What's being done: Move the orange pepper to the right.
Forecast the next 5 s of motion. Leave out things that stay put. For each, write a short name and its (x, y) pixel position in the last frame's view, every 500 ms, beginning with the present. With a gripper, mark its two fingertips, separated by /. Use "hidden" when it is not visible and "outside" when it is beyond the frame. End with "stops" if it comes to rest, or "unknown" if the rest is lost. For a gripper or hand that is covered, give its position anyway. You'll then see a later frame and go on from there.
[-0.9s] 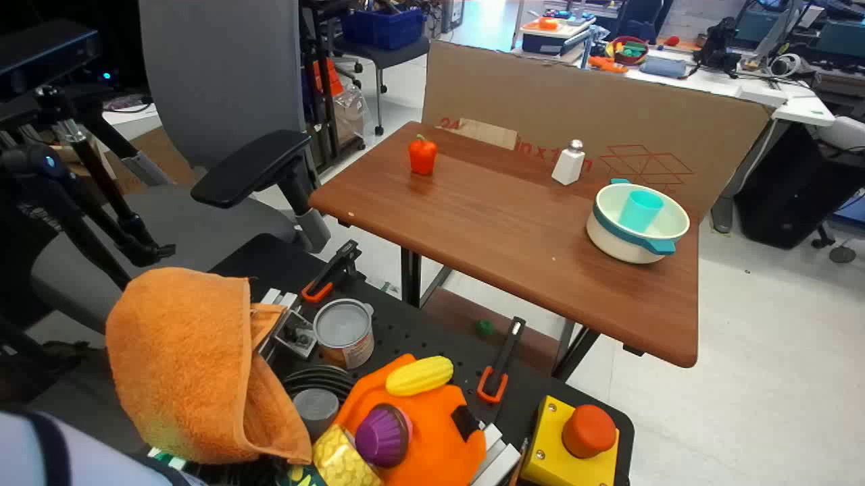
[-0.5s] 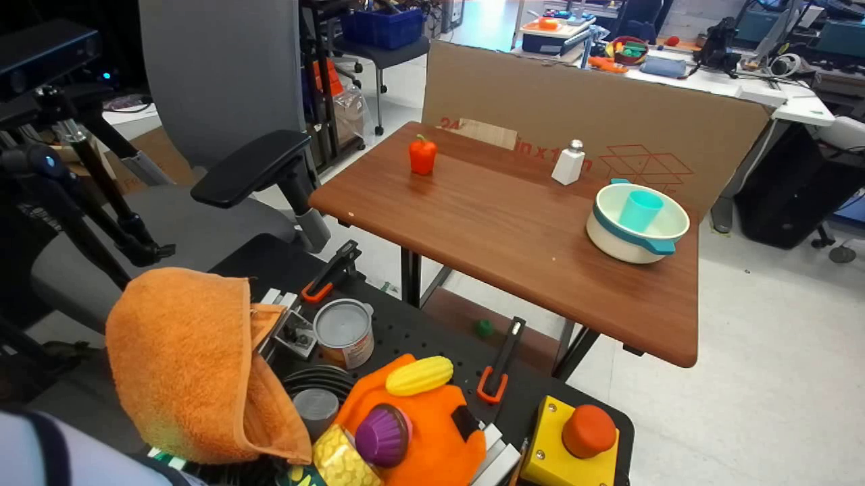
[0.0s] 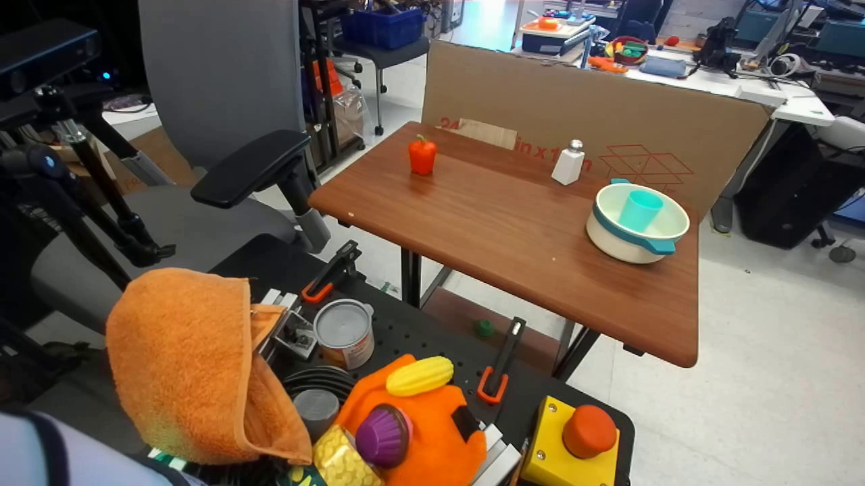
orange bell pepper: (423, 155) (423, 155) (423, 155) (423, 155) (423, 155) (427, 154) (440, 152) (453, 150) (480, 174) (495, 206) (498, 210)
black robot gripper: outside (369, 25)/(431, 25) (376, 93)/(428, 99) (384, 111)/(432, 118) (392, 130)/(437, 138) (403, 142)/(443, 152) (420, 144)/(454, 152) (437, 145)/(465, 153) (465, 171)/(492, 180) (480, 202)/(507, 213) (468, 186)/(514, 202)

